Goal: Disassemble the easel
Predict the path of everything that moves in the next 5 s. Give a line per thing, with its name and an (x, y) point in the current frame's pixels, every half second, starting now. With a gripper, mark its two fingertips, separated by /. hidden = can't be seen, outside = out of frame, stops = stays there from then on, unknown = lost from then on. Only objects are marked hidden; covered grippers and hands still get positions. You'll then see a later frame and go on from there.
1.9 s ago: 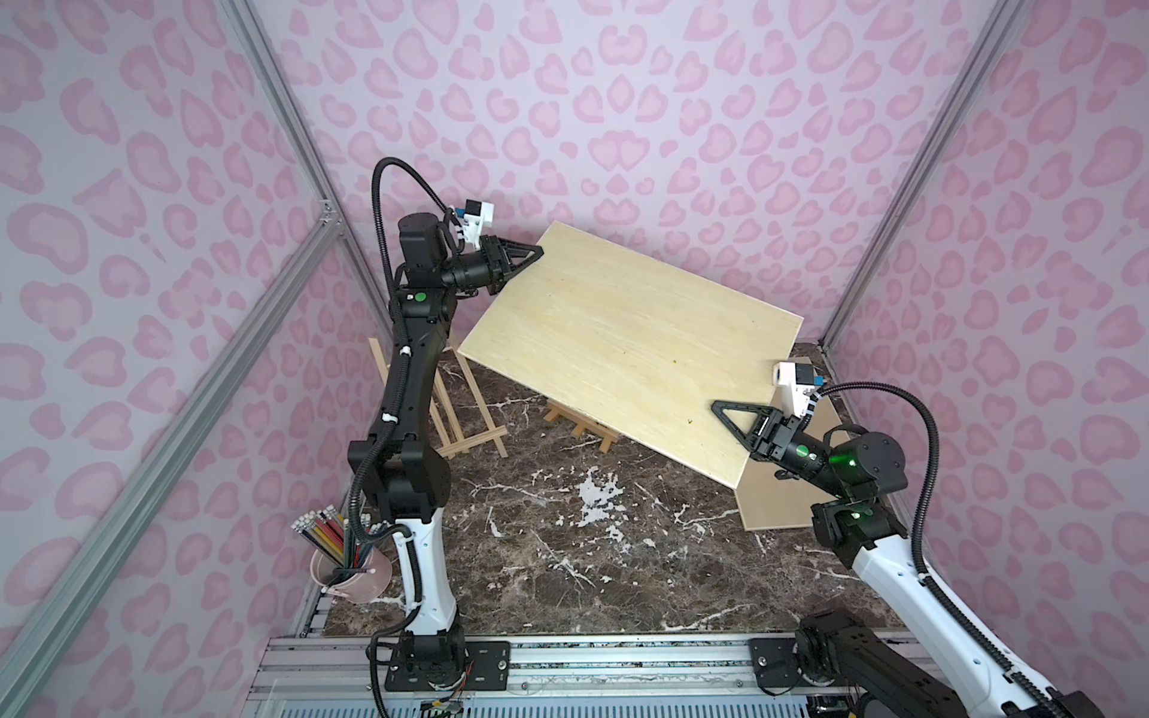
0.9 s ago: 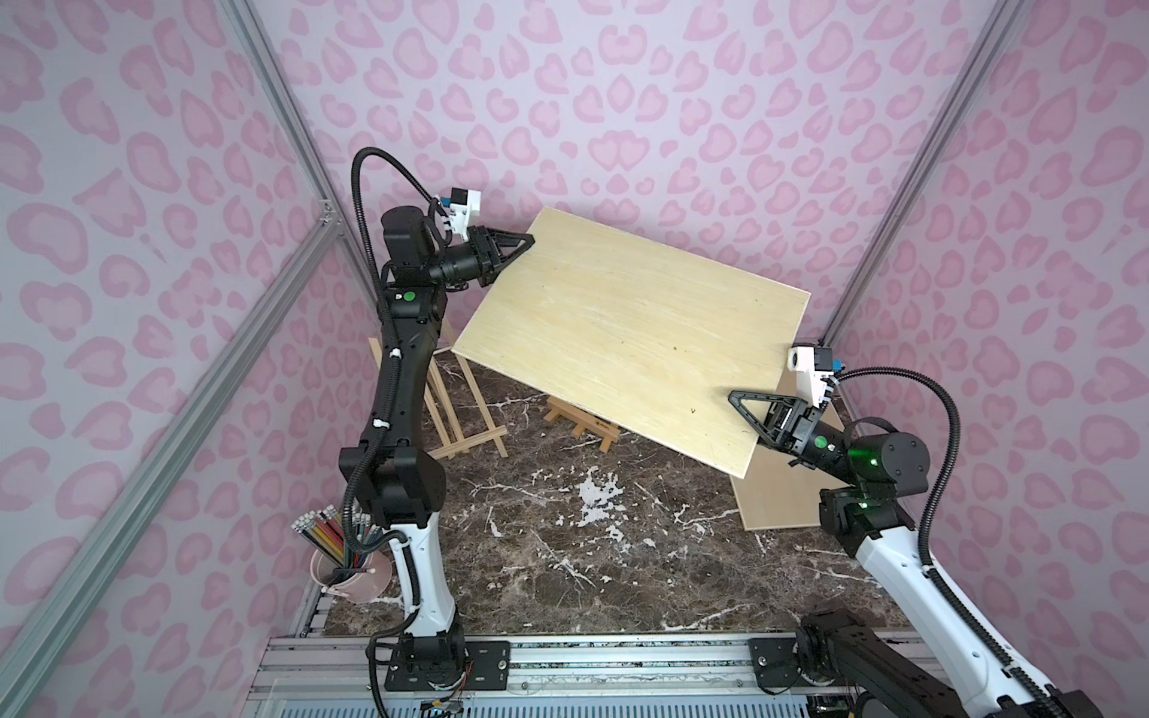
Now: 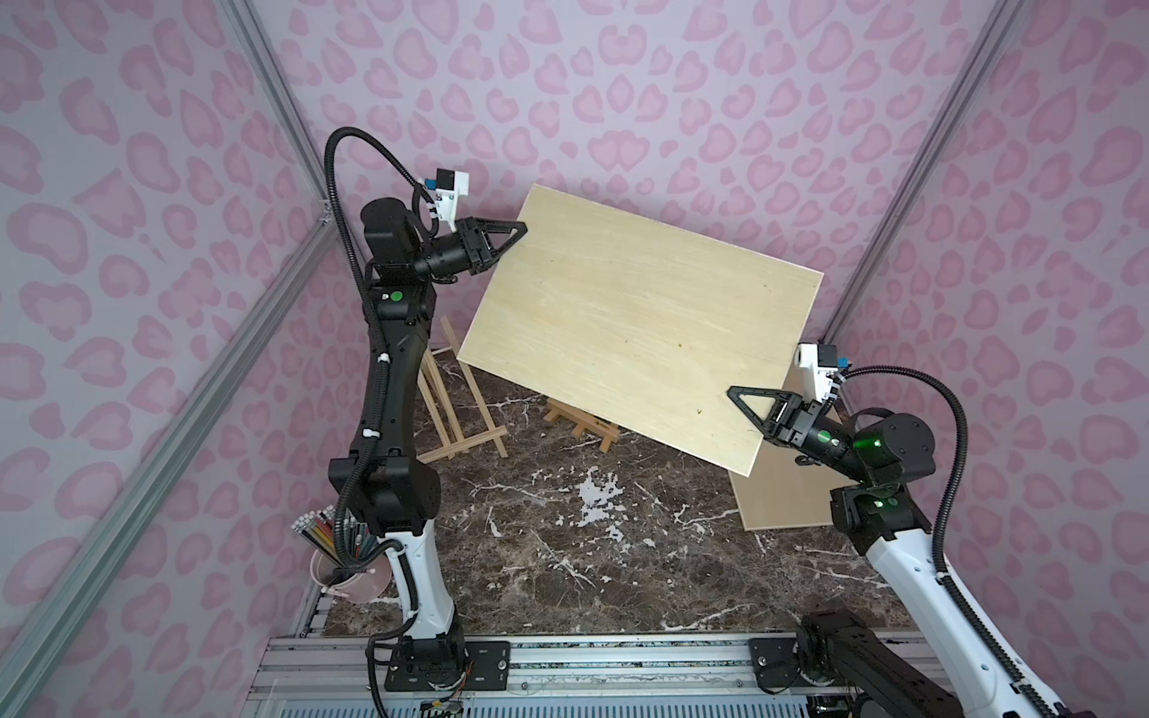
large plywood board: (639, 321) (648, 346) (714, 330) (766, 349) (810, 393) (826, 431) (823, 428) (820, 428) (818, 429) stops
robot's left gripper: (526, 232)/(527, 229) (519, 238)/(536, 223) (491, 253)/(515, 228) (481, 252)/(513, 226) (520, 287)/(559, 273) (575, 381)/(618, 395) (577, 429)/(622, 456) (561, 432)/(608, 455) (561, 432)/(607, 453) stops
robot's right gripper: (728, 391)/(727, 391) (739, 402)/(738, 402) (774, 393)/(772, 394) (824, 413)/(823, 415) (837, 452)/(836, 454) (830, 480)/(828, 483) (826, 479)/(825, 482) (809, 473)/(808, 476) (816, 483)/(815, 485) (810, 484)/(808, 488) (800, 496)/(798, 505)

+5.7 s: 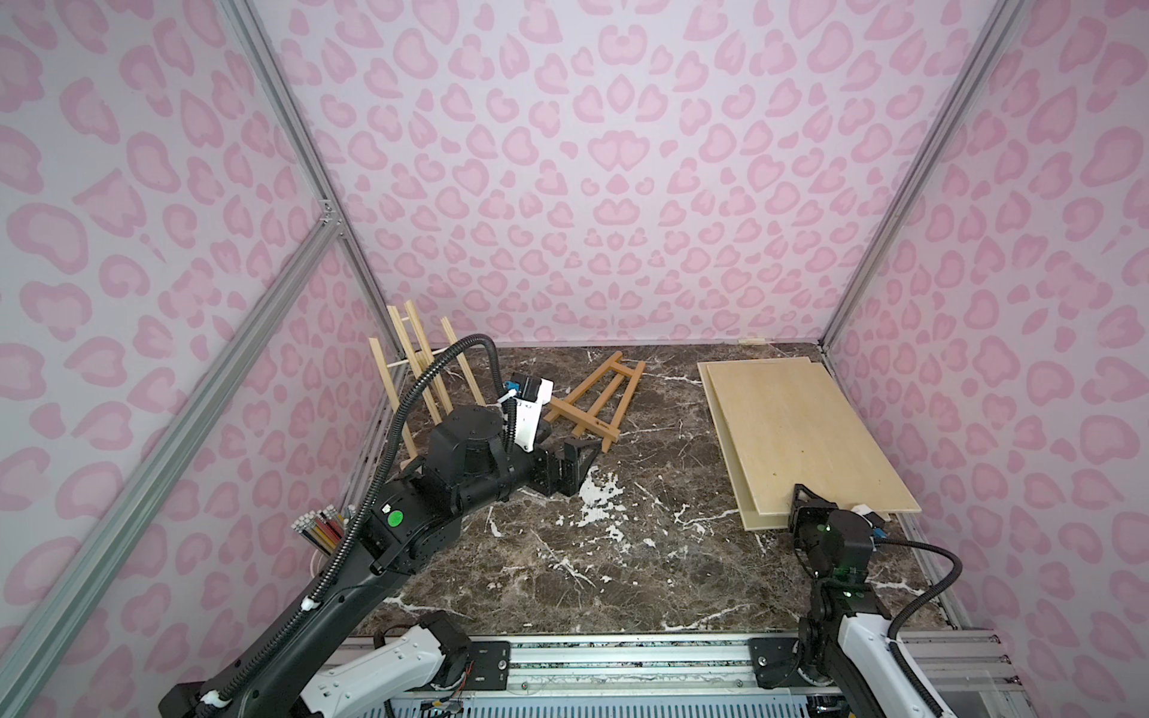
robot's left gripper: (554, 428)/(600, 445) (554, 428)/(600, 445) (554, 428)/(600, 444) (554, 428)/(600, 444) (556, 428)/(601, 445) (555, 428)/(600, 444) (553, 427)/(599, 444) (514, 419)/(563, 433) (441, 380)/(500, 379) (355, 369)/(411, 345) (345, 386)/(384, 356)
robot's right gripper: (796, 488)/(795, 495) (794, 486)/(793, 492) (792, 485)/(791, 491) (786, 499)/(785, 513) (787, 496)/(790, 525) (769, 487)/(783, 525) (781, 475)/(796, 514) (706, 417)/(725, 428) (575, 516)/(593, 490) (590, 508)/(613, 484) (586, 504)/(610, 480)

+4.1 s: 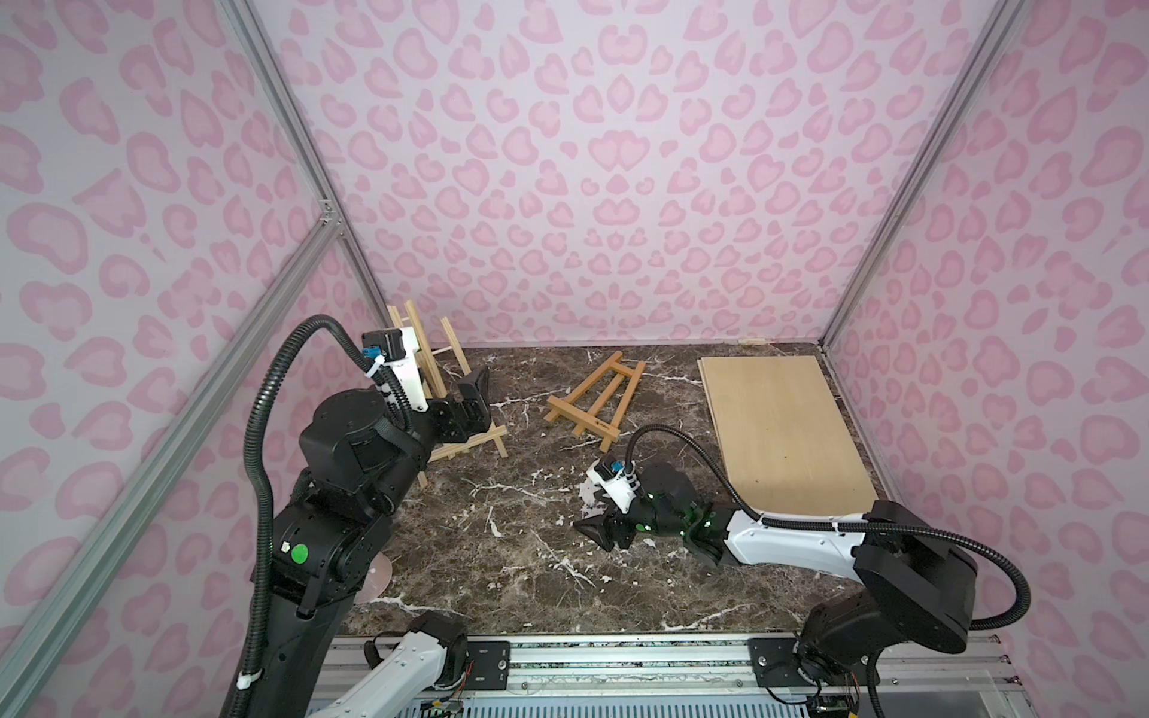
large pale wooden easel: (436, 397) (436, 397) (436, 397) (436, 397) (436, 397) (476, 371) (524, 346) (542, 339) stops
robot's left gripper: (426, 370)/(487, 367) (352, 376)/(403, 349) (353, 389)/(388, 358) (373, 373)/(397, 352) (378, 359)/(390, 348) (384, 353)/(390, 347) (392, 353)/(402, 344) (456, 335)/(486, 327) (492, 314)/(522, 312) (500, 307)/(520, 303) (506, 303)/(520, 300)
robot's right gripper: (576, 523)/(595, 496) (590, 507)/(614, 482) (584, 506)/(606, 480) (581, 509)/(602, 484) stops

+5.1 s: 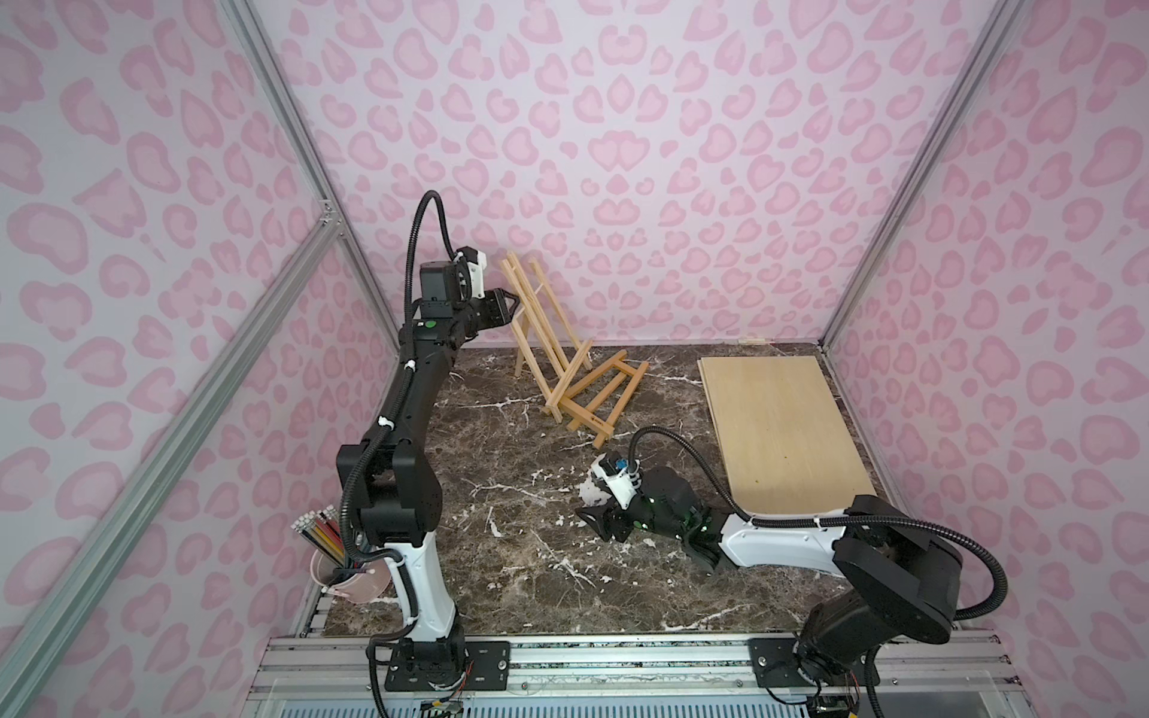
large pale wooden easel: (544, 337) (547, 343) (538, 339) (533, 340) (567, 352) (592, 371) (609, 388) (609, 396) (610, 402) (618, 416) (579, 428)
robot's left gripper: (507, 302)/(520, 299) (509, 299)/(515, 298) (502, 289)/(508, 288) (484, 304)/(490, 304) (501, 311)/(506, 310) (540, 329)/(543, 328) (546, 334)/(549, 333) (550, 337)/(553, 336) (538, 338)/(549, 334) (479, 348)/(509, 333) (472, 358)/(501, 342)
robot's right gripper: (576, 512)/(597, 487) (576, 512)/(596, 488) (576, 513)/(596, 488) (582, 507)/(602, 483) (643, 454)/(662, 439) (660, 366)/(674, 355) (646, 380)/(647, 370) (639, 393)/(638, 391) (639, 407)/(639, 406) (644, 406)/(644, 407) (628, 416)/(627, 418)

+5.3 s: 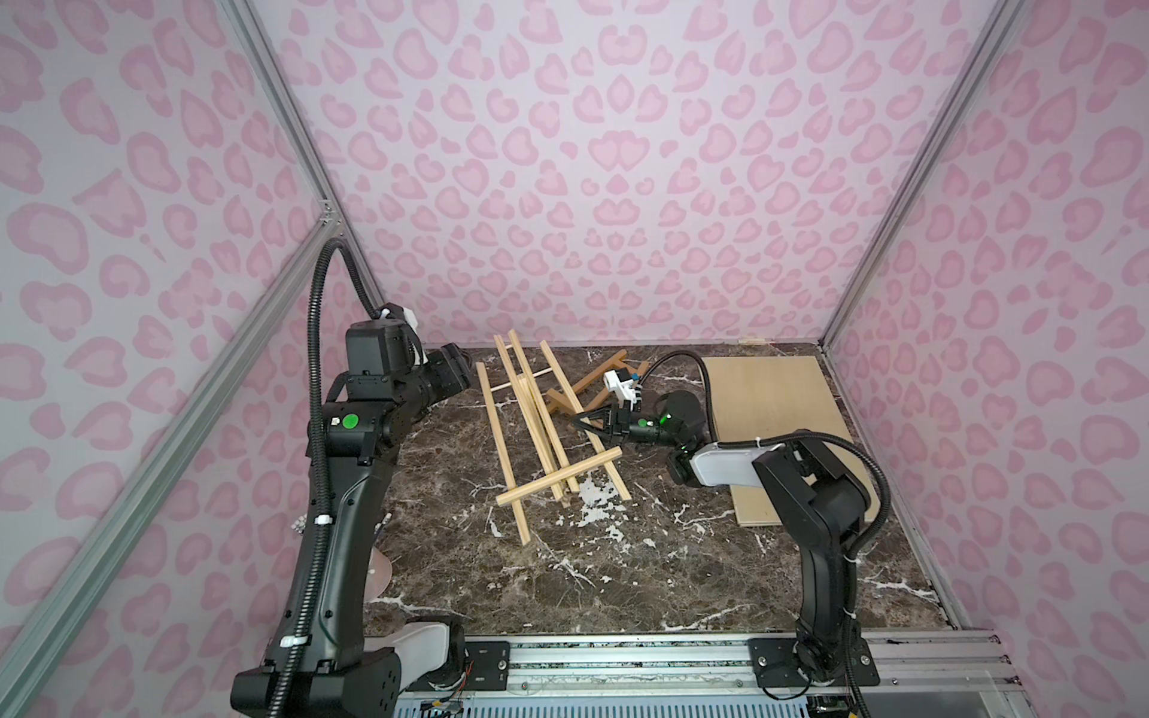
large pale wooden easel: (540, 436) (506, 439) (495, 446) (492, 453) (489, 459) (484, 465) stops
robot's left gripper: (436, 372)/(469, 357) (414, 388)/(450, 372) (427, 395)/(460, 380) (450, 410)/(476, 396) (468, 438)/(487, 428) (466, 447)/(485, 436) (473, 455)/(490, 446) (475, 463)/(489, 456) (488, 417)/(515, 402) (452, 400)/(491, 385) (431, 408)/(478, 399)
robot's right gripper: (571, 420)/(571, 422) (530, 420)/(530, 423) (516, 430)/(518, 432) (510, 443)/(513, 445) (506, 445)/(514, 447) (501, 437)/(514, 436) (537, 414)/(553, 410) (636, 404)/(652, 401) (710, 385)/(729, 387) (769, 406)/(815, 424) (804, 426)/(852, 451)

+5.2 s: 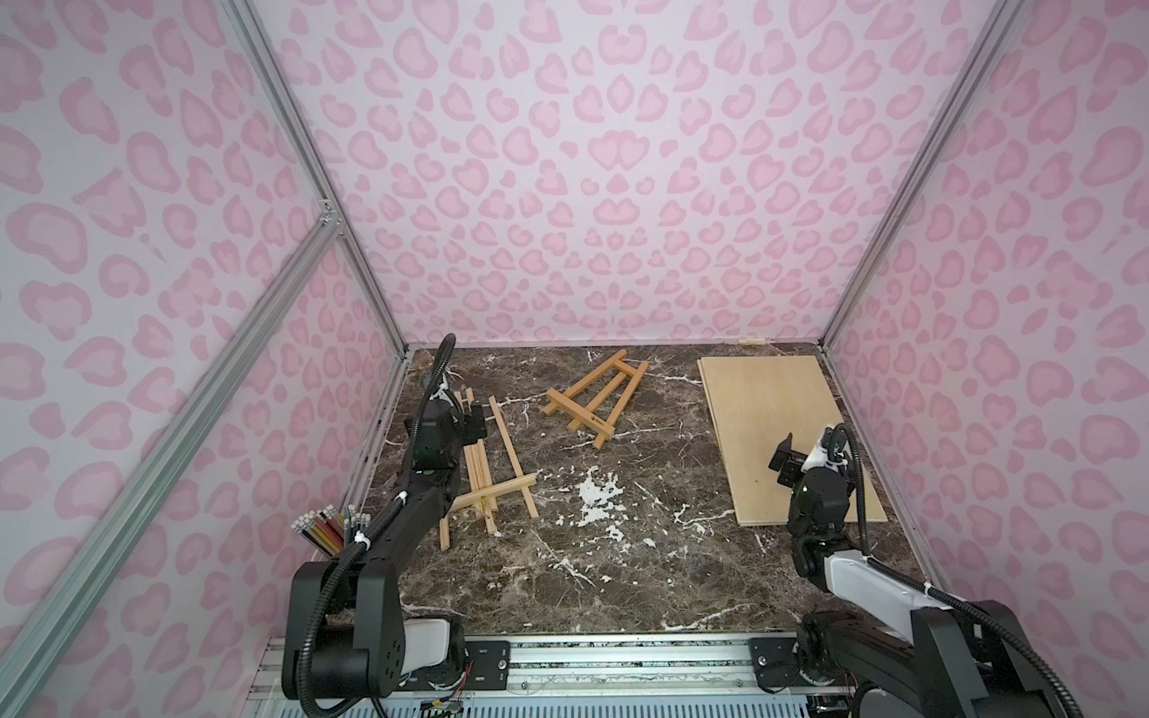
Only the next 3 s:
robot's left gripper: (427, 413)/(473, 405) (425, 429)/(471, 425) (432, 430)/(479, 430) (458, 429)/(502, 434) (467, 449)/(509, 454) (461, 442)/(503, 444) (463, 441)/(505, 444)
robot's right gripper: (791, 436)/(842, 453) (770, 438)/(819, 445) (766, 441)/(813, 445) (763, 447)/(811, 450) (762, 445)/(811, 449) (768, 429)/(815, 438) (766, 431)/(813, 439)

